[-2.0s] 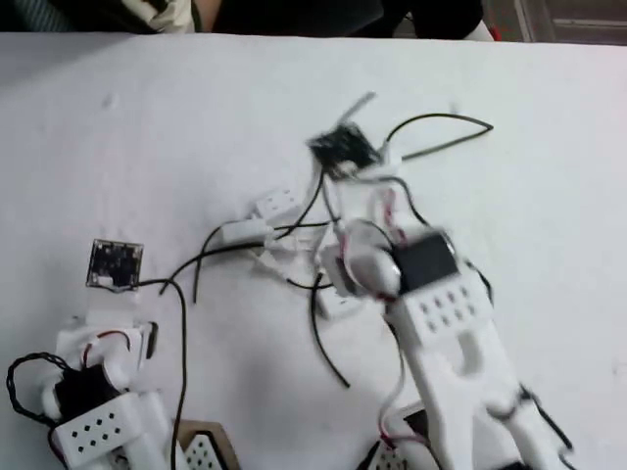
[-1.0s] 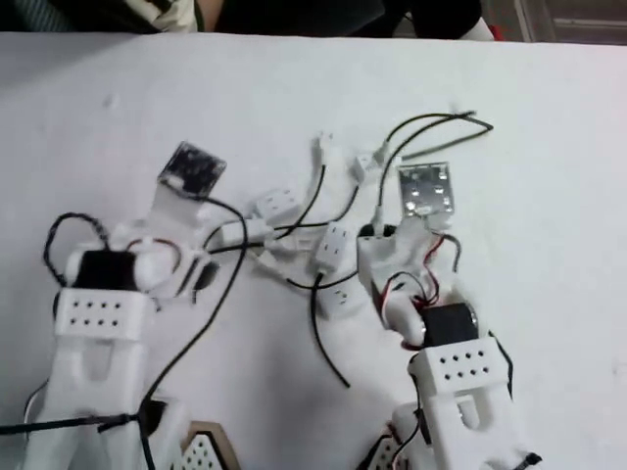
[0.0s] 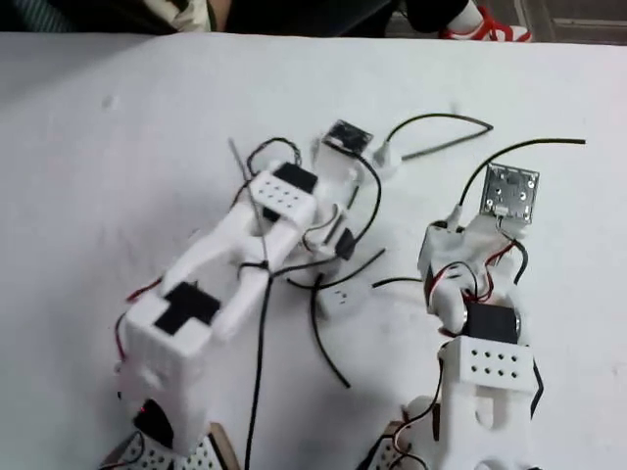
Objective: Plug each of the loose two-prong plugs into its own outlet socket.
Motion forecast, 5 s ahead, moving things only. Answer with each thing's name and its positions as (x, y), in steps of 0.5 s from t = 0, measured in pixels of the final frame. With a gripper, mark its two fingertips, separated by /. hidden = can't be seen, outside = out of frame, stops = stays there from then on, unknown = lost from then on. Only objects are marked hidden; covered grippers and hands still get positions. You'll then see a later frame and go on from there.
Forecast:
white two-prong plug with black cord: (454, 217) (454, 217) (454, 221) (454, 221) (452, 223) (451, 225) (451, 226) (443, 227) (406, 229) (354, 237) (319, 260)
white outlet socket with black cord: (333, 247) (315, 249) (273, 193) (245, 157) hidden hidden hidden (280, 300) stops
white two-prong plug with black cord: hidden hidden (253, 230) (265, 281) hidden hidden hidden hidden hidden (265, 281) (265, 281)
left gripper: (343, 257)/(315, 237) (329, 254)/(305, 239) (289, 197)/(265, 186) (270, 142)/(241, 132) (273, 200)/(246, 185) (276, 259)/(252, 238) (284, 300)/(260, 275) (282, 306)/(256, 284) (220, 280)/(185, 269) (160, 282)/(122, 276) (171, 276)/(132, 272)
right gripper: (444, 223)/(460, 228) (444, 223)/(460, 228) (444, 227)/(460, 232) (444, 227)/(460, 232) (443, 229)/(459, 234) (442, 230)/(458, 235) (441, 231)/(458, 236) (433, 232)/(450, 236) (396, 235)/(414, 235) (344, 245)/(363, 241) (308, 266)/(326, 258)

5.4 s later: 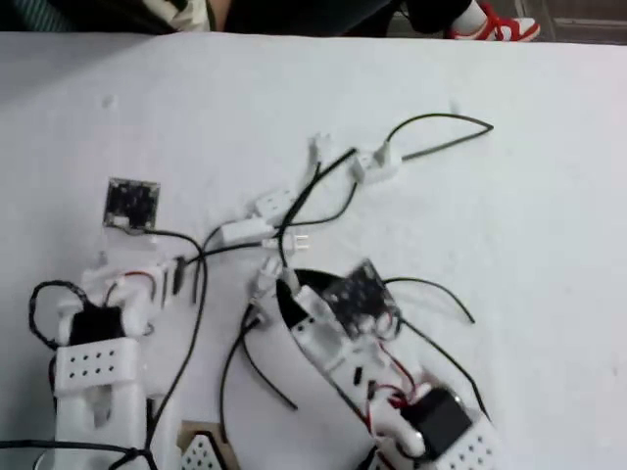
white two-prong plug with black cord: (290, 278) (291, 285) (276, 297) (266, 307) (277, 311) (297, 294) (291, 280) stops
left gripper: (180, 272)/(139, 269) (200, 253)/(163, 249) (227, 255)/(207, 255) (254, 262)/(246, 262) (248, 271)/(239, 268) (206, 257)/(194, 254) (157, 289)/(145, 286) stops
right gripper: (279, 282)/(297, 271) (281, 287)/(299, 277) (266, 300)/(284, 289) (258, 311)/(273, 299) (265, 312)/(283, 300) (282, 292)/(304, 283) (280, 281)/(299, 273) (282, 281)/(299, 272) (284, 281)/(300, 273) stops

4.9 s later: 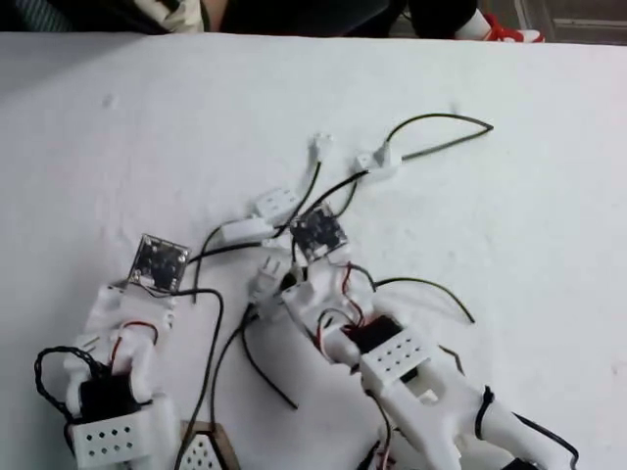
white two-prong plug with black cord: (296, 274) (291, 292) (292, 291) (306, 240) (367, 171) (435, 145) (464, 152) (458, 164) (458, 164) hidden hidden
white outlet socket with black cord: (277, 297) (280, 311) (282, 312) (292, 260) (349, 185) (417, 155) (447, 160) (442, 173) stops
left gripper: (161, 292)/(149, 289) (161, 292)/(149, 289) (161, 292)/(149, 289) (161, 292)/(149, 289) (161, 292)/(149, 289) (161, 292)/(149, 289) (161, 292)/(149, 289) (163, 292)/(151, 289) (177, 293)/(165, 288) (216, 294)/(206, 285) (282, 316)/(268, 289)
right gripper: (286, 281)/(303, 273) (283, 301)/(299, 291) (285, 300)/(300, 290) (298, 248)/(314, 239) (359, 178)/(375, 172) (427, 151)/(443, 149) (456, 156)/(473, 156) (436, 184)/(462, 183) (414, 215)/(458, 212) (429, 212)/(473, 211) (465, 207)/(507, 211)

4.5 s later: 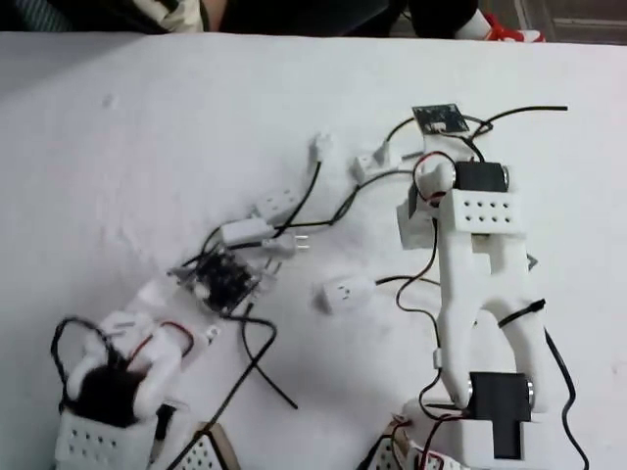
white outlet socket with black cord: (348, 295) (348, 295) (348, 295) (348, 295) (347, 286) (342, 271) (325, 254) (309, 236) (314, 264) (320, 294) (309, 288)
left gripper: (216, 294)/(206, 285) (282, 316)/(268, 289) (328, 328)/(312, 289) (344, 324)/(327, 283) (353, 310)/(334, 272) (353, 288)/(333, 257) (336, 270)/(315, 240) (319, 252)/(298, 224) (322, 289)/(304, 250) (322, 317)/(304, 268) (298, 277)/(276, 236)
right gripper: (429, 212)/(473, 211) (465, 207)/(507, 211) (486, 204)/(527, 212) (487, 204)/(528, 212) (491, 205)/(532, 214) (497, 207)/(538, 215) stops

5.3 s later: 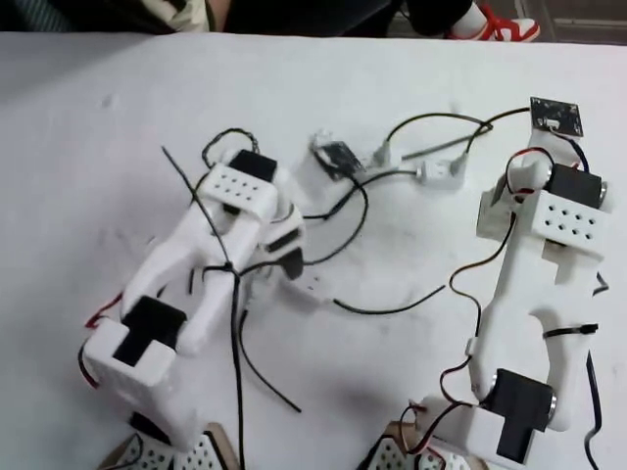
white outlet socket with black cord: (308, 290) (308, 290) (313, 282) (323, 286) (324, 289) (322, 291) stops
left gripper: (294, 276)/(275, 235) (284, 289)/(286, 242) (305, 296)/(307, 261) (324, 303)/(306, 274) (278, 305)/(252, 283) (216, 305)/(185, 292) (155, 305)/(118, 302) (147, 307)/(109, 305) (139, 308)/(101, 308) stops
right gripper: (497, 207)/(538, 215) (493, 206)/(534, 214) (493, 206)/(534, 214) (493, 206)/(534, 214) (443, 220)/(479, 218) (381, 239)/(411, 223) (318, 258)/(343, 227) (295, 274)/(315, 242) (271, 290)/(288, 257) (256, 302)/(270, 271) (257, 306)/(269, 281)

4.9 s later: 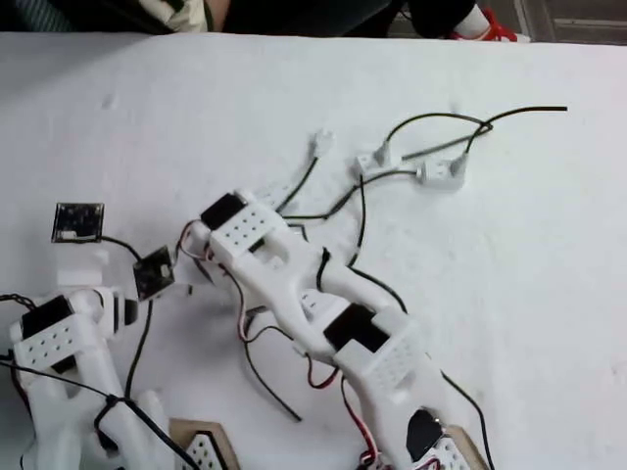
white outlet socket with black cord: (319, 293) (319, 293) (319, 293) (319, 293) (319, 293) (319, 293) (319, 293) (319, 293) (319, 293) (331, 298) (344, 305)
white two-prong plug with black cord: (261, 296) (263, 295) (268, 294) (266, 295) (264, 297) (262, 299) (277, 310) (277, 310) (277, 310) (274, 308) (272, 307)
right gripper: (255, 307)/(268, 281) (262, 302)/(271, 280) (260, 302)/(271, 281) (261, 302)/(272, 281) (262, 302)/(272, 281) (264, 303)/(272, 281) (268, 305)/(276, 284) (310, 283)/(330, 255) (318, 289)/(342, 260) (302, 313)/(318, 283) (291, 318)/(310, 288)

